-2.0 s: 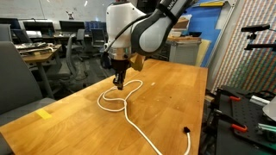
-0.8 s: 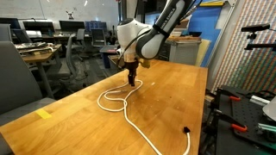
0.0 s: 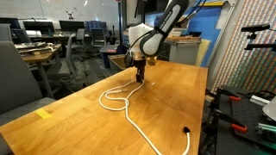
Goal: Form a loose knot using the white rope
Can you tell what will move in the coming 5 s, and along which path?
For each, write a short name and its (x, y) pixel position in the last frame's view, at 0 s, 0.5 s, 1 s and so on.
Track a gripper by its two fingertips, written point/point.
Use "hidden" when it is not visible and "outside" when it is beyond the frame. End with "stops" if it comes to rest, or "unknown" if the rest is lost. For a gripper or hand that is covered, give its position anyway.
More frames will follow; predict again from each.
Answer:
gripper: (143, 79)/(141, 83) (142, 79)/(142, 81) (135, 79)/(134, 81) (122, 63)/(122, 64) (127, 65)/(127, 70) (133, 67)/(134, 75) (134, 74)/(135, 83) (133, 76)/(134, 84) (131, 77)/(131, 85) (131, 78)/(129, 87) (131, 79)/(130, 83)

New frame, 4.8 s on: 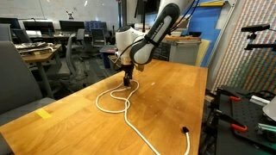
white rope: (130, 113) (130, 113) (131, 112) (131, 112) (131, 112) (131, 112) (130, 112) (130, 111) (128, 108) (126, 108) (125, 112)
gripper: (131, 79)/(129, 85) (132, 79)/(131, 82) (130, 76)/(129, 77) (124, 71)/(123, 73) (127, 74)/(124, 78) (129, 76)/(123, 83) (127, 79)/(123, 83) (125, 80)/(125, 81) (117, 68)/(117, 69) (105, 66)/(105, 66) (111, 76)/(108, 78)

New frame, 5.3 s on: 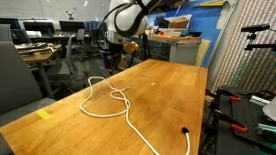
white rope: (123, 112) (123, 112) (123, 112) (123, 113) (123, 113) (123, 113) (123, 113) (123, 113) (124, 112) (132, 101) (143, 87)
gripper: (116, 70)/(111, 74) (126, 63)/(122, 71) (132, 62)/(132, 70) (136, 63)/(140, 68) (133, 71)/(138, 77) (131, 79)/(138, 86) (128, 84)/(134, 90) (127, 88)/(129, 90) (127, 83)/(127, 84) (144, 65)/(145, 65) (160, 54)/(160, 55)

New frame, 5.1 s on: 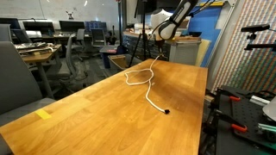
gripper: (161, 56)/(161, 56) (159, 59)/(160, 62) (150, 57)/(152, 64) (149, 51)/(155, 55) (162, 47)/(171, 48) (160, 49)/(171, 49) (160, 49)/(172, 48) (152, 59)/(162, 61) (153, 69)/(164, 73) (155, 78)/(164, 81) (149, 79)/(158, 83)

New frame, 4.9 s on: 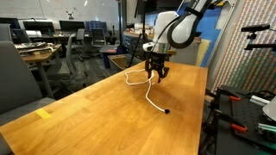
white rope: (147, 84) (147, 84) (147, 84) (147, 84) (146, 85) (145, 86) (144, 87) (132, 90) (121, 94) (112, 101) (110, 112)
gripper: (149, 79)/(159, 83) (150, 86)/(156, 89) (151, 87)/(151, 87) (147, 86)/(154, 89) (145, 89)/(153, 91) (147, 90)/(148, 90) (141, 90)/(142, 90) (121, 70)/(122, 70) (93, 50)/(94, 51) (116, 68)/(125, 72) (149, 68)/(163, 69)

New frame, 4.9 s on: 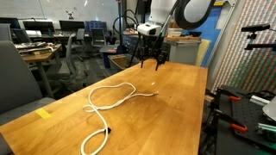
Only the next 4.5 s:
gripper: (142, 68)/(155, 70) (157, 73)/(172, 72) (167, 63)/(182, 58) (167, 50)/(180, 47) (173, 54)/(182, 49) (174, 64)/(180, 57) (174, 65)/(180, 58) (177, 63)/(186, 55) (178, 63)/(188, 55) (174, 66)/(188, 60)

